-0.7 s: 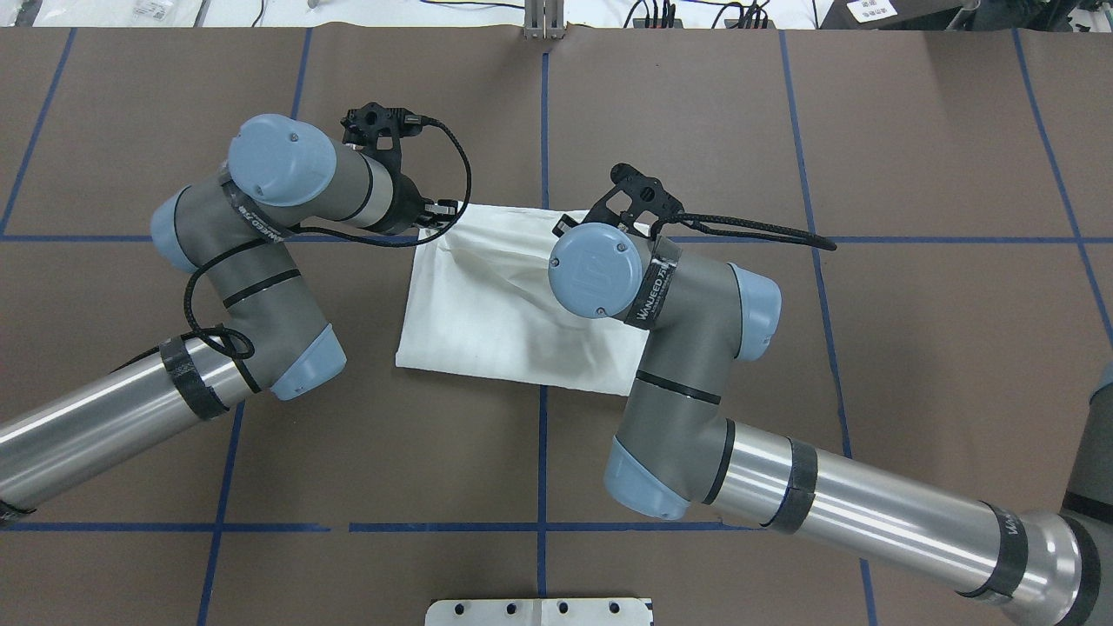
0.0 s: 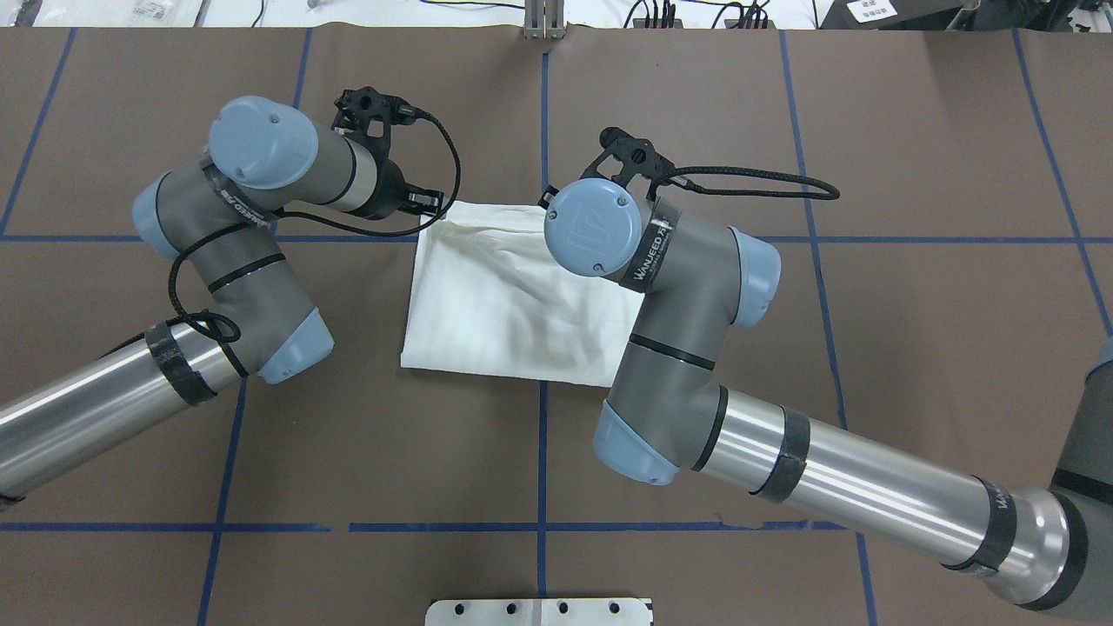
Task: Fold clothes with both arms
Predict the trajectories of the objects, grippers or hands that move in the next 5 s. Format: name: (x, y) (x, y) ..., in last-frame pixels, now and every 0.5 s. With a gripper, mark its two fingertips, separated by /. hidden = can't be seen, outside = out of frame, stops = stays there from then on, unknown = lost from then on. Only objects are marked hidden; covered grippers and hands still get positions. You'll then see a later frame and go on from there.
robot's left gripper: (415, 206)/(441, 211) (363, 178)/(415, 197) (359, 177)/(411, 197) (359, 176)/(411, 196) (376, 193)/(430, 209) (413, 243)/(468, 257) (424, 203)/(480, 210) (366, 115)/(424, 123) (365, 115)/(423, 125) (245, 102)/(308, 131) outside/(9, 111)
robot's right gripper: (580, 218)/(605, 234) (535, 248)/(591, 279) (539, 252)/(595, 275) (588, 171)/(642, 189) (614, 104)/(670, 123) (612, 104)/(671, 123) (616, 106)/(674, 125) (622, 112)/(680, 130) (631, 121)/(691, 135) (775, 120)/(842, 121) (1029, 145)/(1101, 133)

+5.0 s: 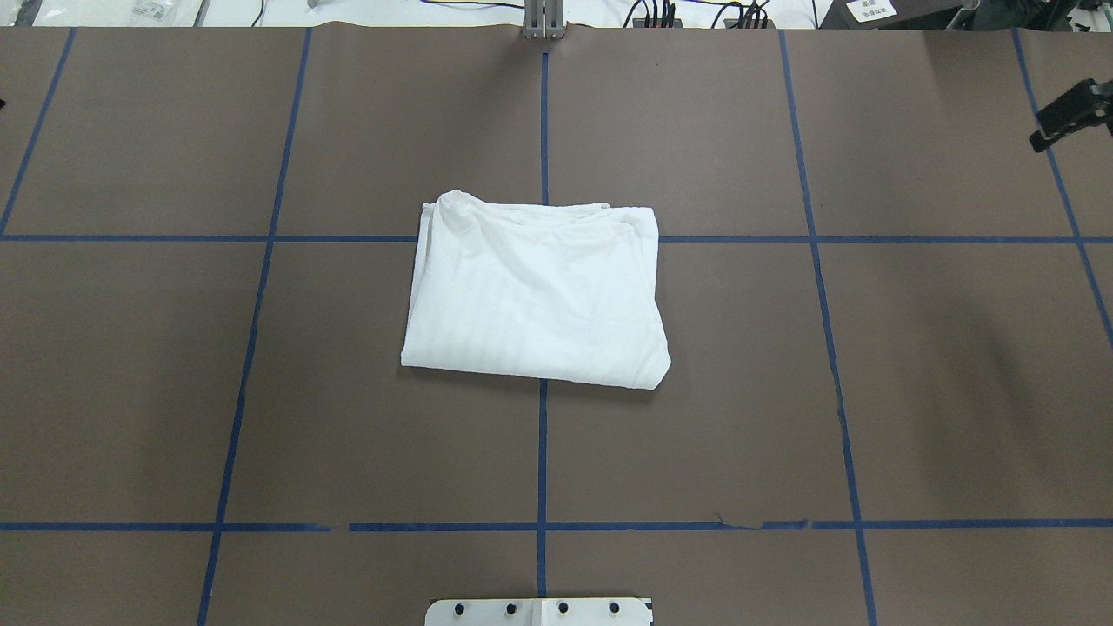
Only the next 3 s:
robot's right gripper: (1038, 148)/(1109, 135) outside outside outside outside stops

